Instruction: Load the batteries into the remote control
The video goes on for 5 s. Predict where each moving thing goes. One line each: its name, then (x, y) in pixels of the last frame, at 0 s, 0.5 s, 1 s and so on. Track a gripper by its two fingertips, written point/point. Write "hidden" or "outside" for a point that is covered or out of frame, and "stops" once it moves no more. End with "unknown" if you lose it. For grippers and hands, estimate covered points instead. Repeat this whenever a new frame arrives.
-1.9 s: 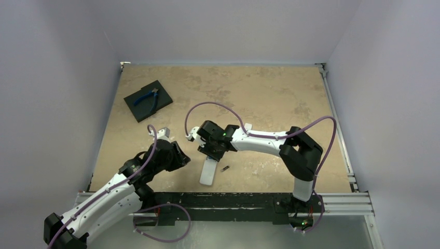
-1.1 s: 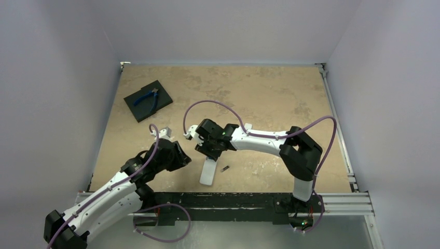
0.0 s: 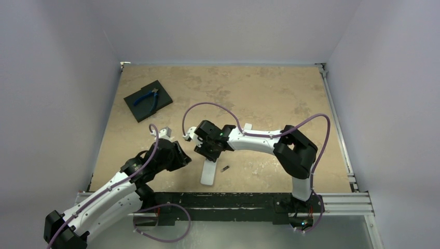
robot's left gripper: (185, 162)/(190, 160) (185, 162)/(190, 160) (185, 162)/(190, 160) (186, 161)/(191, 159) (190, 161)/(194, 159) (196, 160)/(198, 159) (200, 159)/(201, 159) (202, 158)/(203, 158) stops

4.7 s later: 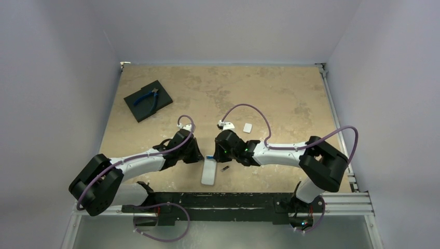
robot's right gripper: (214, 156)/(216, 156) (214, 156)/(215, 156) (213, 156)/(214, 156) (212, 155)/(213, 155) (211, 155)/(212, 155) (208, 156)/(208, 156) (209, 158)/(210, 157) (209, 157)/(211, 156) (213, 160)/(217, 158) (222, 168)/(226, 166) (229, 179)/(229, 179)

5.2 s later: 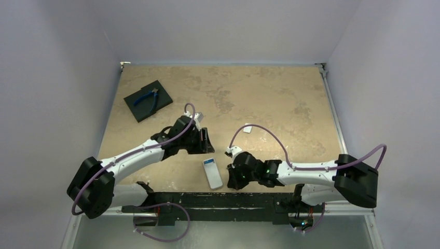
blue battery: (209, 162) (209, 162) (209, 162) (208, 162) (204, 164) (202, 166) (201, 169) (201, 175) (205, 179) (209, 181) (211, 180)
robot's left gripper: (206, 151)/(214, 151) (215, 153)/(222, 153) (224, 155)/(227, 155) (223, 155)/(225, 155) (221, 155)/(223, 155) (216, 159)/(218, 160) (212, 162)/(214, 162) (209, 163)/(211, 164) (206, 165)/(208, 165) (202, 168)/(204, 168) (202, 168)/(204, 168)
robot's right gripper: (228, 186)/(228, 186) (218, 193)/(218, 193) (214, 194)/(214, 194) (204, 191)/(204, 191) (208, 184)/(208, 184) (214, 181)/(214, 181) (218, 180)/(218, 180) (223, 175)/(223, 175) (222, 172)/(222, 172) (221, 167)/(221, 167) (220, 165)/(220, 165)

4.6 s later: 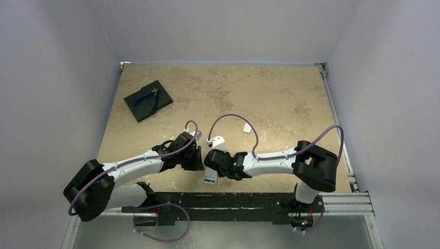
robot's right gripper: (221, 167)/(221, 167) (220, 164)/(220, 164) (221, 158)/(225, 156) (225, 160)/(232, 156) (226, 162)/(234, 158) (227, 162)/(232, 159) (228, 161)/(229, 161) (225, 161)/(232, 158) (226, 157)/(230, 155) (225, 156)/(225, 156) (223, 157)/(223, 157)

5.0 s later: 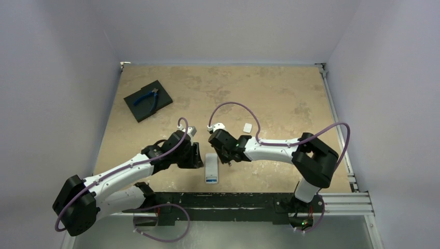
robot's right gripper: (223, 157)/(223, 157) (224, 157)/(224, 157) (226, 155)/(226, 155) (231, 155)/(231, 155) (235, 158)/(235, 158) (238, 160)/(238, 160) (241, 165)/(241, 165) (237, 165)/(243, 162) (233, 169)/(241, 164) stops

